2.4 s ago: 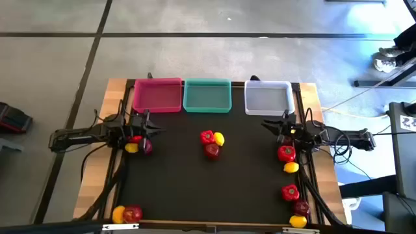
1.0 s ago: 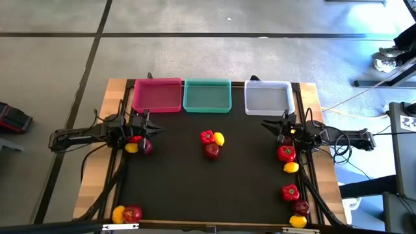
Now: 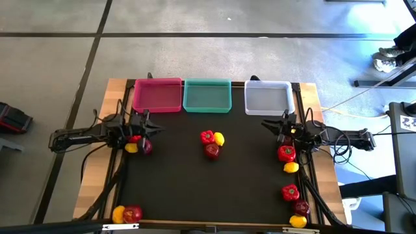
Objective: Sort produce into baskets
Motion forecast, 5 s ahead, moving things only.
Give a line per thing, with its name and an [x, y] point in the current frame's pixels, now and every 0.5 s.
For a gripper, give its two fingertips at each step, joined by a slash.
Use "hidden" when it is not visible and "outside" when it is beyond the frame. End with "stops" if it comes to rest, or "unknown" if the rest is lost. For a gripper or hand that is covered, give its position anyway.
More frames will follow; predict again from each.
yellow lemon: [219, 138] [219, 138] [219, 138] [219, 138] [219, 138] [219, 138] [219, 138] [219, 138] [219, 138] [219, 138] [223, 130]
left gripper: [164, 128]/[164, 129] [161, 117]/[161, 118] [161, 115]/[161, 116] [162, 114]/[162, 115] [163, 113]/[163, 114] [163, 113]/[163, 114] [164, 113]/[164, 115] stops
right gripper: [263, 120]/[261, 124] [265, 115]/[263, 120] [255, 117]/[253, 122] [237, 118]/[235, 123] [231, 121]/[230, 128] [225, 125]/[226, 132] [221, 128]/[223, 136] [219, 130]/[221, 140] [217, 131]/[220, 142] [217, 132]/[220, 141] [222, 124]/[224, 135]

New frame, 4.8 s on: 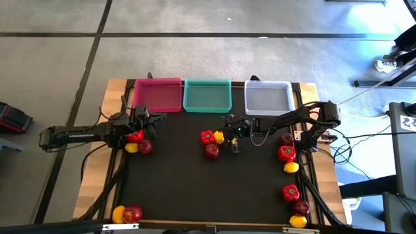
yellow lemon: [219, 137] [229, 119] [246, 94] [254, 89] [254, 90] [253, 91] stops
right gripper: [218, 131]/[220, 141] [229, 113]/[230, 125] [248, 88]/[244, 99] [255, 83]/[250, 94] [255, 83]/[248, 95] [254, 82]/[246, 95] [253, 81]/[243, 95] [237, 99]/[232, 113] [226, 110]/[223, 125] [217, 118]/[216, 132] [212, 124]/[210, 135]

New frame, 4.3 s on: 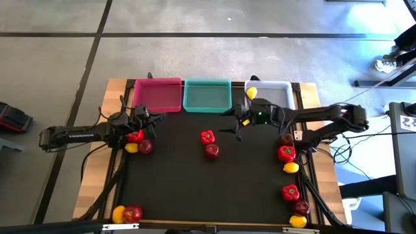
right gripper: [220, 115]/[218, 131] [214, 122]/[213, 134] [209, 128]/[207, 136] [205, 130]/[204, 136] [204, 132]/[203, 136] [203, 131]/[202, 134] [203, 128]/[202, 131] [204, 125]/[202, 131] [202, 122]/[202, 135] [203, 126]/[206, 138] [203, 128]/[207, 141]

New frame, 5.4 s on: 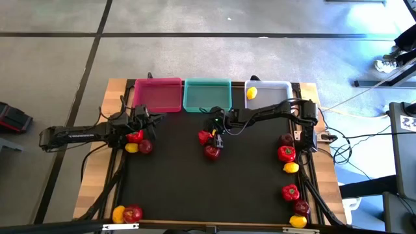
red bell pepper: [205, 137] [204, 138] [202, 137] [206, 139] [214, 115] [222, 86] [217, 95] [212, 104] [210, 110] [212, 117] [218, 127]
left gripper: [166, 114]/[166, 116] [166, 114]/[166, 116] [166, 114]/[166, 116] [166, 114]/[166, 116] [166, 114]/[166, 116] [166, 114]/[166, 116] [166, 112]/[167, 116] [167, 110]/[168, 116] [171, 103]/[172, 115] [177, 102]/[179, 117] [188, 108]/[189, 123]
right gripper: [203, 130]/[208, 143] [204, 131]/[207, 144] [202, 130]/[206, 143] [205, 132]/[212, 141] [212, 109]/[218, 119] [221, 80]/[222, 92] [217, 89]/[218, 100] [213, 97]/[213, 108] [211, 103]/[212, 113] [212, 107]/[213, 117] [215, 111]/[217, 122]

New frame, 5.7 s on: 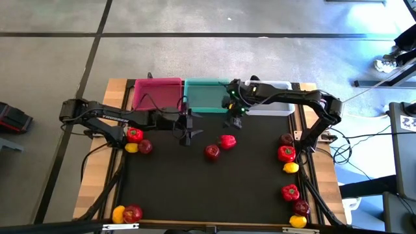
red bell pepper: [227, 142] [226, 142] [226, 143] [226, 143] [226, 143] [226, 143] [226, 143] [225, 136] [221, 117] [216, 107] [213, 103]
left gripper: [203, 117]/[203, 131] [202, 117]/[203, 131] [202, 118]/[202, 131] [202, 118]/[202, 131] [202, 118]/[202, 131] [203, 117]/[203, 131] [204, 116]/[204, 130] [203, 114]/[204, 128] [201, 107]/[200, 122] [202, 101]/[200, 115] [204, 97]/[205, 110]
right gripper: [221, 116]/[224, 128] [221, 125]/[223, 137] [222, 133]/[221, 145] [223, 135]/[221, 146] [222, 136]/[223, 147] [223, 136]/[224, 148] [223, 136]/[223, 147] [224, 130]/[223, 139] [222, 111]/[222, 121] [219, 100]/[219, 111] [216, 96]/[216, 107]

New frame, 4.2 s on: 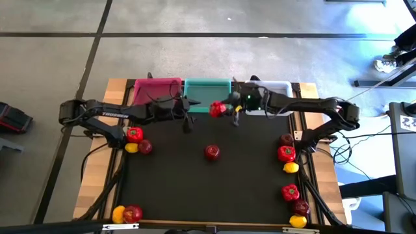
red bell pepper: [218, 109] [214, 105] [212, 103] [211, 105] [210, 106] [209, 107] [209, 105] [204, 97] [202, 91] [203, 91] [206, 98]
left gripper: [201, 103]/[198, 119] [203, 99]/[202, 113] [205, 97]/[206, 109] [207, 100]/[207, 111] [207, 103]/[207, 110] [207, 105]/[207, 108] [207, 103]/[206, 107] [203, 95]/[203, 99] [197, 87]/[199, 95] [193, 83]/[196, 96] [194, 83]/[197, 96]
right gripper: [220, 103]/[221, 114] [217, 99]/[218, 110] [215, 96]/[215, 107] [214, 99]/[214, 110] [213, 99]/[213, 111] [213, 100]/[213, 113] [217, 98]/[215, 112] [229, 104]/[227, 118] [235, 112]/[232, 125] [234, 115]/[230, 127] [234, 115]/[230, 127]

